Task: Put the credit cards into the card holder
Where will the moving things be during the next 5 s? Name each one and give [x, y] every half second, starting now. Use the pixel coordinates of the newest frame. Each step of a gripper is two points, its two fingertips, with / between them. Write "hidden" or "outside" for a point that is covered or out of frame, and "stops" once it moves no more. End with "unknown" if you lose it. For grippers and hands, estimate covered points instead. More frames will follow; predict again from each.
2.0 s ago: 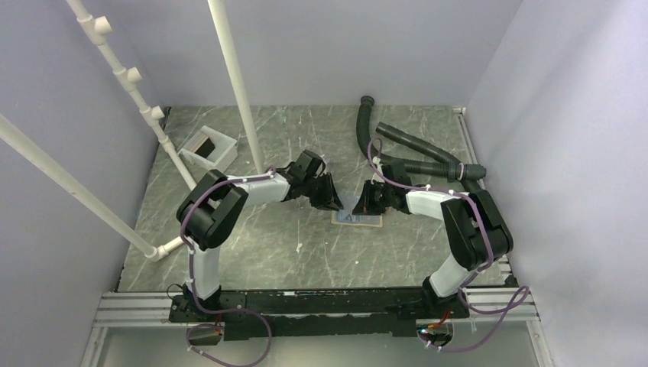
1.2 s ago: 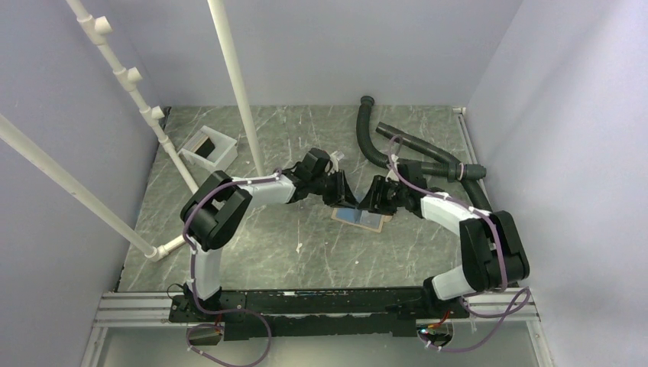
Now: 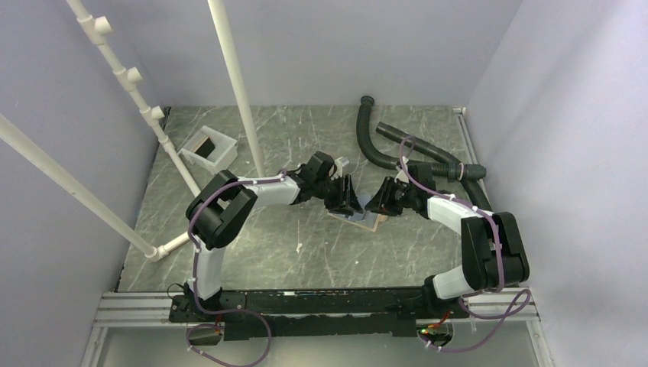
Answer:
robot's left gripper: [353, 214]/[362, 211] [347, 211]/[364, 214] [347, 213]/[364, 217] [347, 212]/[360, 215] [335, 211]/[349, 211] [301, 219]/[322, 226] [213, 209]/[237, 193] [183, 148]/[211, 141] [189, 147]/[215, 151] [186, 145]/[210, 151] [186, 144]/[205, 150]
robot's right gripper: [366, 207]/[371, 209] [366, 207]/[370, 209] [366, 208]/[368, 209] [366, 207]/[368, 209] [375, 208]/[382, 210] [363, 207]/[371, 208] [360, 207]/[368, 207] [353, 209]/[361, 209] stops

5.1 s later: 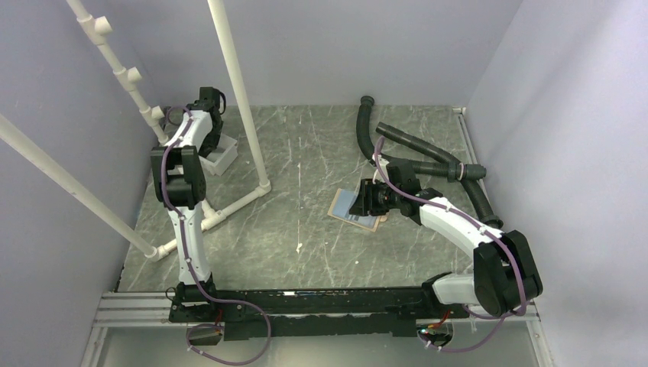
black credit card: [206, 148] [205, 148] [205, 146] [204, 144] [204, 143] [201, 135] [203, 161] [288, 192] [339, 204] [349, 203] [348, 205]
robot's left gripper: [187, 144]/[204, 149] [188, 143]/[202, 148] [190, 144]/[200, 147] [190, 141]/[197, 143] [194, 142]/[196, 143] [200, 142]/[200, 142] [192, 161]/[192, 161] [298, 212]/[298, 212] [339, 203]/[339, 203] stops
robot's right gripper: [350, 211]/[358, 210] [350, 211]/[358, 210] [350, 211]/[358, 210] [350, 211]/[358, 210] [350, 210]/[357, 210] [350, 210]/[357, 209] [351, 212]/[359, 211] [365, 214]/[371, 215] [373, 213]/[375, 214] stops

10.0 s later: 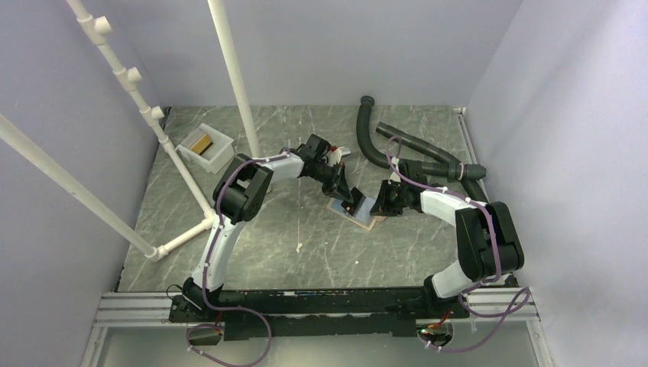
black credit card: [353, 201] [354, 203] [354, 206] [355, 209] [358, 212] [362, 214] [367, 215] stops
robot's left gripper: [353, 202]/[353, 202] [353, 201]/[353, 201] [352, 207]/[360, 204] [354, 210]/[367, 213] [352, 210]/[366, 212] [354, 212]/[367, 214] [359, 215]/[373, 217] [342, 218]/[354, 222] [252, 212]/[274, 211] [177, 174]/[209, 170] [172, 131]/[197, 136]
robot's right gripper: [370, 212]/[371, 213] [370, 212]/[371, 213] [368, 213]/[369, 213] [367, 214]/[368, 214] [367, 214]/[369, 214] [371, 214]/[375, 215] [369, 214]/[375, 216] [373, 207]/[386, 211] [367, 209]/[380, 212] stops

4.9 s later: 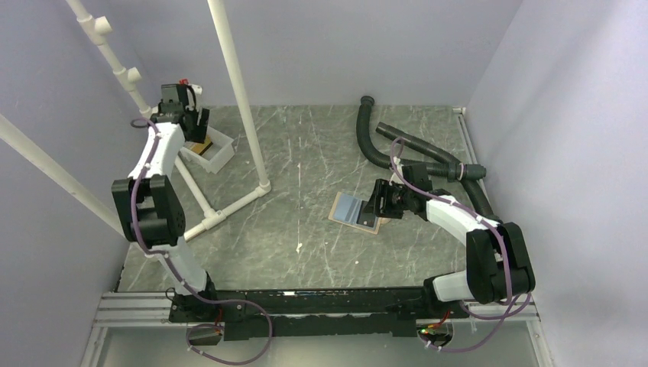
gold credit card: [201, 144] [201, 144] [201, 144] [201, 144] [201, 144] [202, 143] hidden [209, 144] [251, 174] [305, 198] [323, 198]
robot's left gripper: [171, 133]/[197, 138] [187, 138]/[210, 145] [187, 140]/[209, 149] [189, 142]/[205, 149] [189, 140]/[201, 146] [191, 141]/[197, 144] [198, 141]/[199, 141] [194, 138]/[194, 138] [236, 181]/[236, 181] [303, 203]/[303, 203] [317, 202]/[317, 202]
robot's right gripper: [364, 211]/[376, 214] [363, 212]/[376, 215] [363, 213]/[376, 215] [363, 213]/[376, 215] [363, 213]/[375, 215] [362, 212]/[375, 214] [362, 212]/[374, 215] [362, 212]/[374, 214] [350, 217]/[363, 218] [323, 201]/[326, 197] [327, 199]/[327, 199]

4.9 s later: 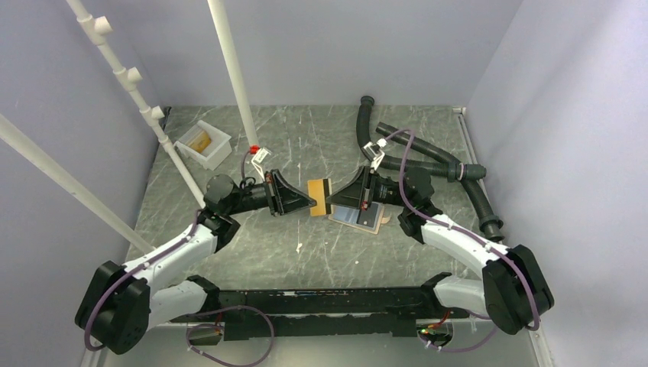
gold credit card: [320, 197] [349, 209] [363, 216] [361, 217] [360, 211] [357, 208] [355, 208] [351, 208] [347, 208] stops
robot's left gripper: [315, 202]/[315, 202] [330, 195]/[340, 197] [344, 211]/[344, 211] [339, 210]/[339, 210] [339, 210]/[339, 210] [340, 210]/[340, 210] [335, 210]/[337, 210] [327, 207]/[327, 207] [330, 206]/[330, 206] stops
robot's right gripper: [326, 199]/[326, 199] [364, 204]/[364, 204] [366, 219]/[366, 219] [366, 219]/[366, 219] [364, 212]/[364, 212] [359, 208]/[359, 208] [363, 206]/[368, 208] [358, 207]/[362, 209] [345, 205]/[350, 206] [347, 206]/[355, 209] [351, 202]/[364, 204]

